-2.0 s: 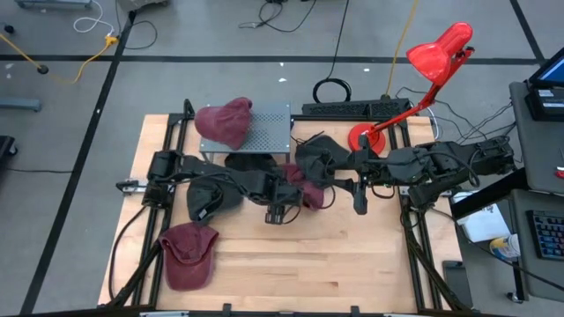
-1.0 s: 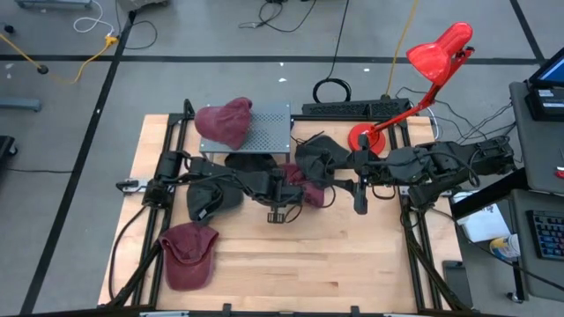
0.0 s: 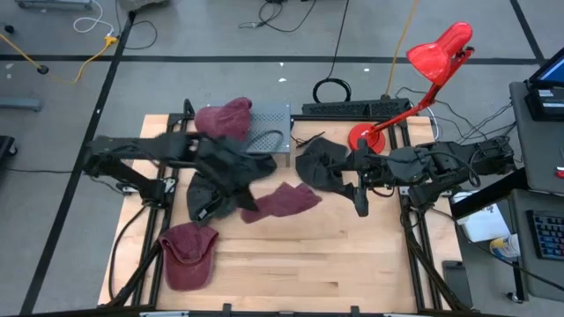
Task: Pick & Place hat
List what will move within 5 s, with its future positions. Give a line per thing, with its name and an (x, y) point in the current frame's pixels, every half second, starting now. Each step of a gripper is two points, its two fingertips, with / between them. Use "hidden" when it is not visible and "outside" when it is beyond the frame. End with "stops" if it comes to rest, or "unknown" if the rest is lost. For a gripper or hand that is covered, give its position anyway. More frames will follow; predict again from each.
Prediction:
maroon cap: (282, 202) (243, 190) (217, 172) (238, 164) (266, 157) (293, 150) (308, 142) (331, 120) (321, 109) (305, 115) (289, 125)
robot's left gripper: (256, 211)/(256, 211) (211, 201)/(210, 201) (177, 187)/(176, 188) (202, 183)/(202, 184) (241, 175)/(241, 176) (254, 171)/(253, 171) (263, 155)/(257, 159) (259, 132)/(254, 135) (264, 120)/(262, 120) (243, 114)/(243, 113) (250, 132)/(250, 132)
robot's right gripper: (324, 186)/(326, 169) (322, 188)/(324, 169) (302, 189)/(304, 169) (295, 175)/(294, 154) (305, 184)/(297, 162) (319, 175)/(313, 163) (328, 167)/(327, 166) (341, 149)/(341, 148) (329, 137)/(329, 137) (304, 149)/(304, 149) (296, 151)/(296, 151)

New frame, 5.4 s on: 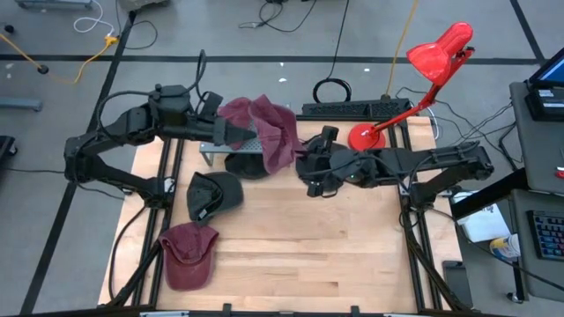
maroon cap: (276, 133) (279, 128) (281, 125) (283, 127) (285, 126) (285, 124) (284, 124) (285, 124) (265, 142) (246, 160) (236, 176)
robot's left gripper: (255, 134)/(257, 135) (256, 138)/(261, 136) (263, 140)/(271, 136) (269, 132)/(273, 130) (267, 134)/(269, 132) (265, 130)/(267, 129) (264, 130)/(268, 128) (265, 129)/(266, 128) (264, 127)/(264, 127) (254, 146)/(254, 146) (248, 160)/(248, 160)
robot's right gripper: (296, 153)/(296, 152) (302, 145)/(302, 144) (302, 145)/(302, 145) (304, 147)/(304, 146) (305, 146)/(305, 145) (305, 145)/(305, 144) (305, 145)/(305, 144) (305, 145)/(305, 144) (303, 148)/(303, 148) (309, 162)/(310, 154) (314, 166)/(316, 154)

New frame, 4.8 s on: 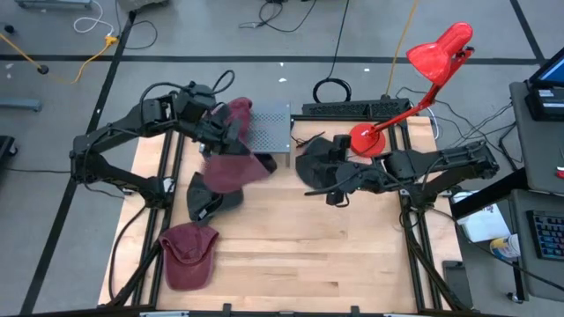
maroon cap: (234, 171) (287, 196) (296, 216) (296, 216) (296, 216) (296, 215) (293, 195) (298, 157) (302, 138) (302, 134) (302, 130)
robot's left gripper: (250, 154)/(250, 154) (244, 164)/(244, 164) (245, 157)/(245, 157) (247, 159)/(251, 161) (247, 161)/(251, 166) (247, 161)/(251, 166) (246, 158)/(252, 160) (256, 149)/(260, 147) (259, 143)/(263, 141) (266, 141)/(271, 141) (270, 140)/(273, 140)
robot's right gripper: (314, 168)/(315, 156) (314, 165)/(315, 153) (315, 179)/(316, 167) (332, 225)/(328, 208) (325, 235)/(321, 220) (317, 229)/(314, 218) (314, 209)/(314, 209) (324, 169)/(324, 168) (329, 155)/(329, 154) (322, 154)/(323, 154) (321, 153)/(321, 153)

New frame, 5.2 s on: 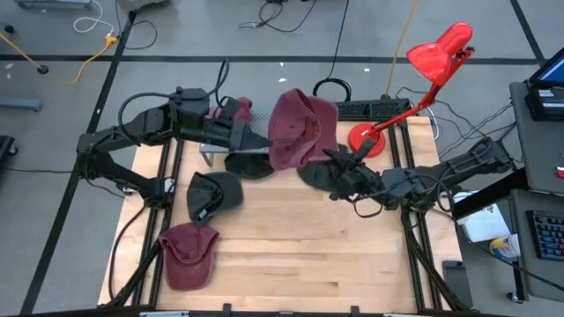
maroon cap: (301, 129) (300, 129) (295, 141) (236, 134) (236, 99) (218, 80) (211, 77) (213, 78) (210, 79) (212, 70) (218, 67)
robot's left gripper: (270, 144)/(273, 144) (271, 142)/(272, 141) (262, 140)/(263, 141) (251, 126)/(252, 127) (241, 86)/(243, 88) (204, 55)/(208, 57) (188, 58)/(192, 59) (211, 63)/(215, 64) (206, 58)/(209, 59) (201, 40)/(204, 42) (217, 43)/(219, 46)
robot's right gripper: (323, 151)/(323, 151) (323, 152)/(323, 151) (322, 171)/(325, 165) (331, 173)/(336, 165) (330, 159)/(335, 151) (330, 149)/(335, 141) (330, 145)/(335, 137) (326, 149)/(331, 141) (325, 152)/(330, 144) (320, 159)/(323, 151) (320, 159)/(323, 151)

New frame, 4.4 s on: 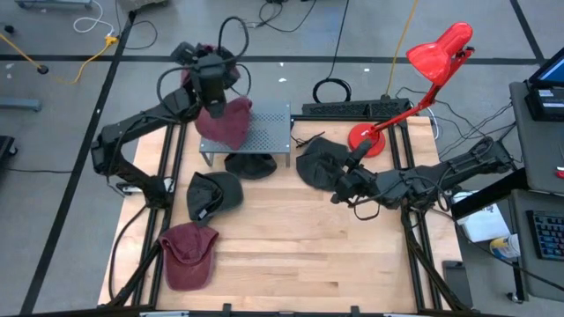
maroon cap: (210, 70) (223, 68) (199, 63) (191, 79) (194, 88) (206, 101) (217, 108) (228, 116) (234, 120) stops
robot's left gripper: (202, 43)/(205, 45) (219, 42)/(221, 45) (187, 36)/(190, 39) (172, 54)/(176, 55) (181, 72)/(184, 72) (199, 85)/(202, 84) (226, 96)/(229, 95) (234, 96)/(237, 95) (247, 113)/(252, 112) (239, 111)/(258, 106) (242, 112)/(261, 116)
robot's right gripper: (319, 160)/(323, 152) (320, 159)/(323, 151) (320, 154)/(323, 146) (318, 155)/(321, 147) (318, 156)/(321, 148) (318, 156)/(321, 148) (317, 160)/(320, 152) (317, 170)/(318, 163) (317, 170)/(318, 163) (317, 170)/(318, 163) (313, 166)/(316, 158)

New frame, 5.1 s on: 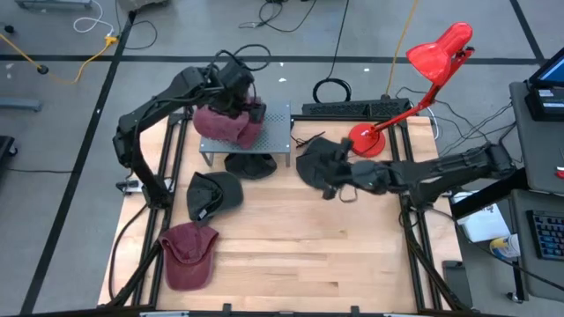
maroon cap: (234, 119) (234, 118) (234, 117) (234, 117) (233, 117) (232, 116) (232, 117) (232, 117) (236, 121) (243, 125) (242, 127)
maroon cap: (223, 123) (223, 123) (223, 123) (223, 123) (223, 123) (223, 123) (222, 123) (222, 123) (227, 125) (235, 128) (234, 129)
robot's left gripper: (244, 114)/(262, 119) (223, 102)/(239, 111) (213, 88)/(228, 98) (204, 102)/(219, 109) (207, 105)/(221, 111) (213, 105)/(227, 110) (229, 106)/(240, 112) (205, 100)/(220, 103) (209, 112)/(224, 114) (222, 113)/(235, 115) (218, 104)/(232, 107)
robot's right gripper: (310, 162)/(313, 154) (280, 140)/(284, 133) (275, 128)/(280, 122) (274, 117)/(279, 112) (269, 118)/(274, 114) (256, 116)/(260, 111) (254, 117)/(258, 112) (255, 120)/(260, 115) (255, 120)/(260, 115) (255, 122)/(259, 117) (253, 126)/(257, 121)

